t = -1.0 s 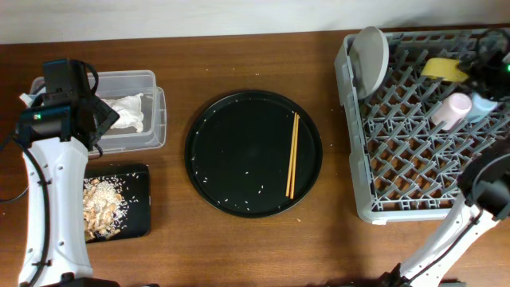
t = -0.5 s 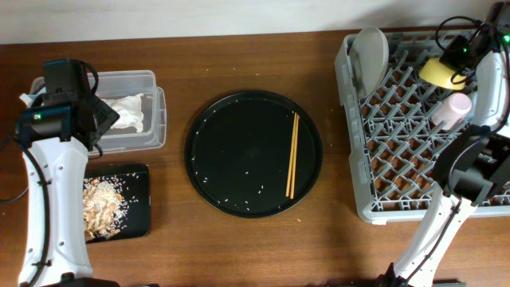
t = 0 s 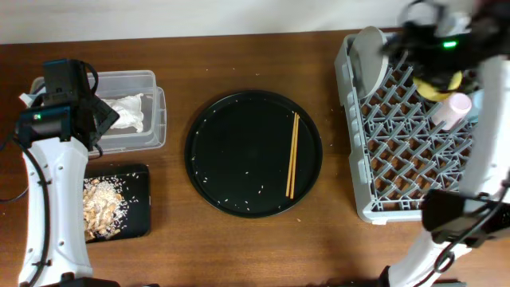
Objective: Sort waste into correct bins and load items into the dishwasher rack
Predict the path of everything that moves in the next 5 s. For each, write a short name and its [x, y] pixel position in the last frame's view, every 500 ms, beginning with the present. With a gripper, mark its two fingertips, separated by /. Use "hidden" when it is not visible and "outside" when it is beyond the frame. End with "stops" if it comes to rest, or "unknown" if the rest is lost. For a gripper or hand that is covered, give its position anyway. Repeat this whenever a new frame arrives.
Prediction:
wooden chopstick: [292, 155] [292, 155] [292, 155] [291, 152] [290, 149] [339, 127] hidden hidden hidden hidden hidden
wooden chopstick: [296, 158] [296, 158] [296, 158] [296, 158] [296, 158] [296, 158] [296, 158] [296, 158] [296, 158] [349, 113] hidden
robot's right gripper: [381, 50]/[413, 70] [261, 137]/[294, 133] [263, 146]/[288, 148] [267, 145]/[294, 148] [279, 148]/[280, 148] [362, 102]/[363, 102] [365, 122]/[374, 122] [279, 128]/[314, 120] [293, 159]/[301, 160] [347, 110]/[347, 110] [367, 120]/[379, 119]

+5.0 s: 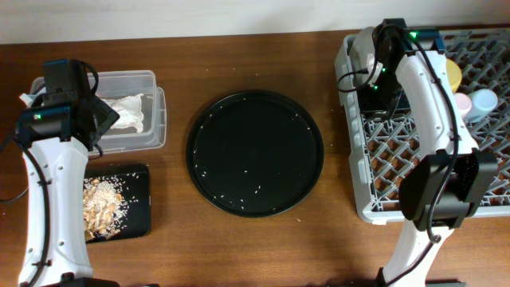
robot's left gripper: [64, 152]/[98, 119] [64, 152]/[98, 119] [64, 152]/[98, 119] [64, 152]/[98, 119] [64, 152]/[98, 119] [64, 152]/[98, 119] [82, 177]/[120, 146] [135, 189]/[174, 182] [129, 183]/[173, 183] stops
robot's right gripper: [367, 120]/[379, 119] [327, 151]/[346, 149] [351, 204]/[398, 193] [334, 188]/[373, 174] [356, 175]/[397, 169] [373, 170]/[415, 173] stops

